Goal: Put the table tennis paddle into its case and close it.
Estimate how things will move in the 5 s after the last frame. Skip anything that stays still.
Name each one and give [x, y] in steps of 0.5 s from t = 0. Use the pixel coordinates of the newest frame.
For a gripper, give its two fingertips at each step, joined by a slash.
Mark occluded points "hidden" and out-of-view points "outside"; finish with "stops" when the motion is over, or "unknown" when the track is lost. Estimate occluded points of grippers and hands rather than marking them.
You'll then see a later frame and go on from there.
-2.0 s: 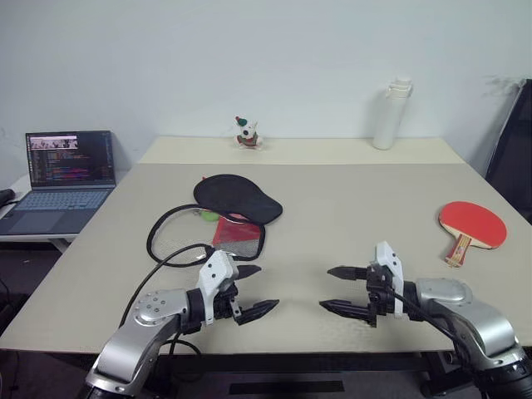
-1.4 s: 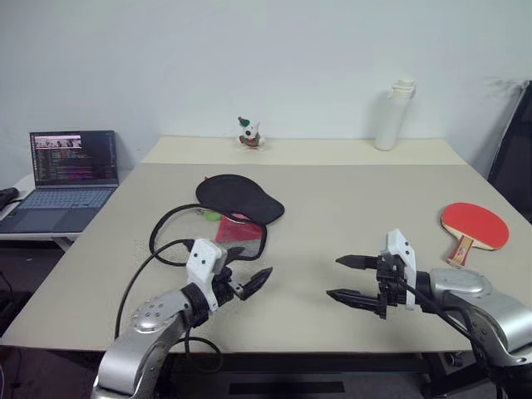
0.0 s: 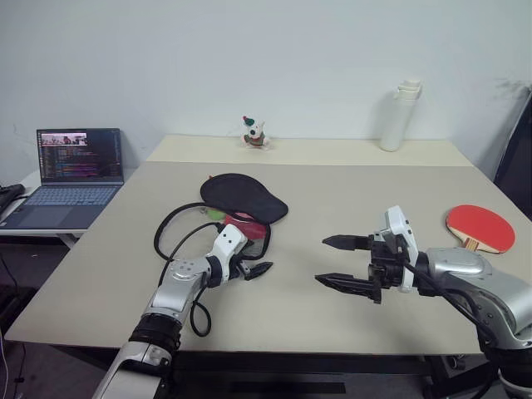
red table tennis paddle: [478, 233] [478, 233] [478, 233] [474, 231] [464, 229] stops
red and black paddle case: [225, 217] [226, 217] [229, 217] [268, 235] [273, 235] [266, 232] [268, 232] [266, 231] [264, 227] [298, 220] [314, 220]
green ring zipper charm: [215, 212] [216, 212] [219, 212] [243, 211] [241, 211] [233, 211] [235, 211] [233, 211] [235, 210] [259, 207] [275, 204]
left gripper: [253, 243]/[274, 263] [263, 250]/[271, 259] [268, 252]/[270, 255] [274, 284]/[276, 288] [270, 268]/[267, 288] [239, 254]/[245, 273] [217, 247]/[229, 261] [216, 246]/[229, 260] [219, 243]/[231, 259] [251, 231]/[261, 249] [261, 230]/[270, 248]
right gripper: [322, 241]/[314, 277] [326, 239]/[319, 276] [328, 237]/[322, 274] [335, 237]/[326, 272] [330, 235]/[320, 270] [331, 217]/[314, 238] [325, 218]/[308, 227] [313, 221]/[305, 226] [314, 217]/[311, 220] [344, 215]/[342, 218] [364, 214]/[361, 217]

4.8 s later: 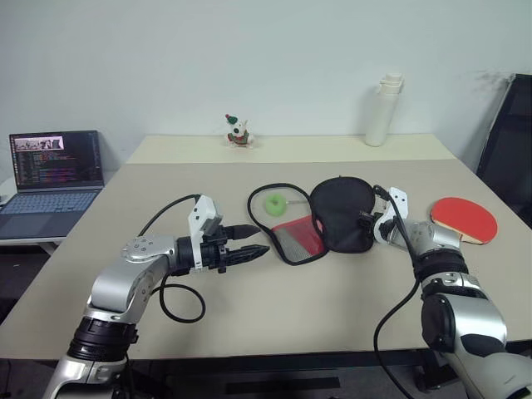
red table tennis paddle: [462, 225] [462, 225] [460, 224] [458, 223] [449, 220] [420, 219] [401, 228] [399, 232] [386, 217] [365, 193] [336, 192]
red and black paddle case: [314, 219] [315, 221] [313, 221] [311, 221] [307, 221] [300, 221] [297, 221] [298, 221] [301, 221] stops
green ring zipper charm: [275, 204] [275, 204] [274, 205] [273, 205] [270, 205] [263, 206] [259, 207] [261, 207] [264, 206] [267, 206] [269, 205]
left gripper: [261, 229]/[270, 248] [262, 231]/[271, 249] [272, 229]/[281, 248] [279, 228]/[288, 248] [279, 229]/[287, 249] [278, 229]/[287, 250] [279, 230]/[288, 251] [281, 230]/[289, 251] [277, 233]/[286, 254] [271, 238]/[280, 259] [269, 236]/[278, 257]
right gripper: [360, 216]/[358, 219] [371, 209]/[366, 213] [416, 223]/[400, 227] [453, 235]/[428, 239] [448, 237]/[428, 240] [431, 234]/[418, 241] [419, 238]/[406, 254] [415, 238]/[400, 255] [399, 226]/[386, 239] [375, 211]/[367, 216] [344, 213]/[337, 216]

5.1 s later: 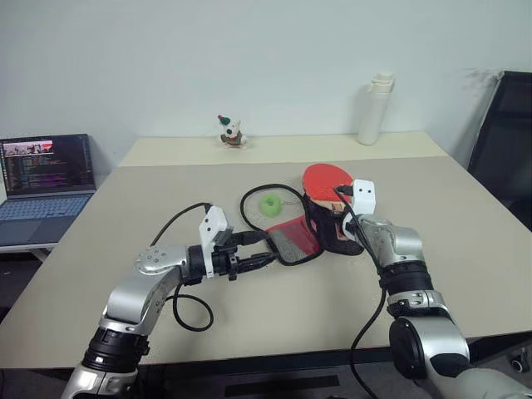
red table tennis paddle: [331, 193] [332, 202] [333, 208] [336, 209] [338, 209] [342, 209] [345, 209] [339, 208] [342, 209] [340, 209] [329, 210]
red and black paddle case: [305, 221] [305, 221] [305, 221] [308, 221] [308, 221] [322, 216] [339, 211] [338, 214] [341, 215] [339, 215] [329, 216]
left gripper: [269, 234]/[278, 256] [264, 226]/[274, 246] [262, 222]/[273, 241] [237, 218]/[250, 233] [232, 228]/[237, 232] [276, 206]/[279, 208] [327, 179]/[330, 181] [330, 170]/[332, 173] [281, 210]/[283, 212] [280, 213]/[282, 215] [276, 224]/[277, 226]
right gripper: [338, 213]/[332, 216] [337, 220]/[330, 224] [339, 219]/[323, 225] [346, 202]/[319, 215] [347, 201]/[324, 220] [360, 208]/[337, 229] [376, 216]/[352, 237] [395, 216]/[368, 231] [394, 212]/[368, 217] [370, 216]/[352, 224] [340, 224]/[337, 227]

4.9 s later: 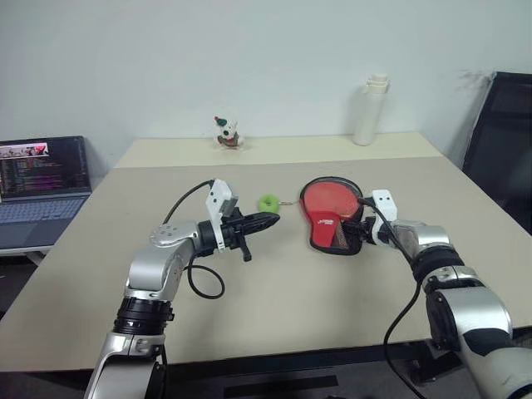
red table tennis paddle: [332, 209] [318, 213] [295, 240] [293, 262] [296, 268] stops
red and black paddle case: [332, 214] [318, 219] [295, 247] [293, 271] [296, 278] stops
green ring zipper charm: [269, 204] [264, 206] [253, 213] [250, 224] [253, 227] [255, 228] stops
left gripper: [278, 215]/[280, 218] [267, 247]/[268, 250] [264, 281]/[264, 285] [265, 295]/[265, 298] [264, 297]/[264, 300] [264, 297]/[264, 300] [257, 282]/[261, 286] [247, 255]/[258, 262] [237, 227]/[256, 238] [246, 226]/[258, 235] [251, 230]/[255, 234]
right gripper: [345, 221]/[343, 224] [325, 230]/[323, 233] [304, 259]/[303, 261] [305, 282]/[304, 285] [310, 287]/[308, 291] [315, 287]/[310, 292] [335, 268]/[310, 278] [321, 252]/[299, 266] [308, 237]/[288, 253] [297, 239]/[276, 257] [294, 248]/[273, 266]

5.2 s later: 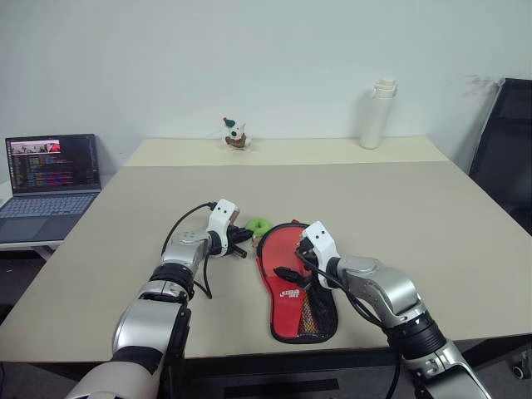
green ring zipper charm: [258, 227] [257, 217] [270, 204] [308, 206] [337, 215] hidden [337, 241] [339, 240] [338, 239] [340, 240] [344, 240]
left gripper: [252, 231]/[254, 234] [252, 221]/[254, 222] [265, 205]/[267, 207] [304, 206]/[306, 208] [333, 216]/[335, 218] [340, 224]/[344, 230] [325, 219]/[334, 230] [309, 226]/[322, 239] [304, 235]/[317, 254] [307, 241]/[316, 261] [311, 248]/[317, 269]
right gripper: [295, 252]/[274, 270] [295, 255]/[275, 272] [295, 258]/[275, 275] [295, 267]/[276, 286] [294, 270]/[274, 288] [292, 270]/[272, 287] [303, 259]/[283, 278] [335, 236]/[315, 258] [353, 230]/[336, 252] [348, 237]/[338, 251] [349, 240]/[344, 249]

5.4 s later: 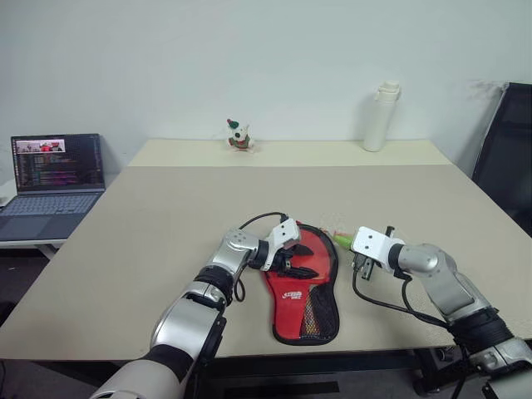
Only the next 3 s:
green ring zipper charm: [347, 241] [363, 291] [363, 366] [351, 382] [335, 371] [333, 366] [338, 365]
left gripper: [313, 253]/[318, 274] [312, 254]/[318, 275] [312, 255]/[318, 276] [306, 252]/[312, 274] [295, 248]/[300, 270] [274, 243]/[281, 265] [247, 249]/[261, 268]
right gripper: [350, 243]/[348, 248] [367, 295]/[364, 302] [371, 369]/[369, 376] [363, 359]/[360, 368] [349, 304]/[344, 318] [346, 256]/[341, 271] [362, 237]/[357, 249]

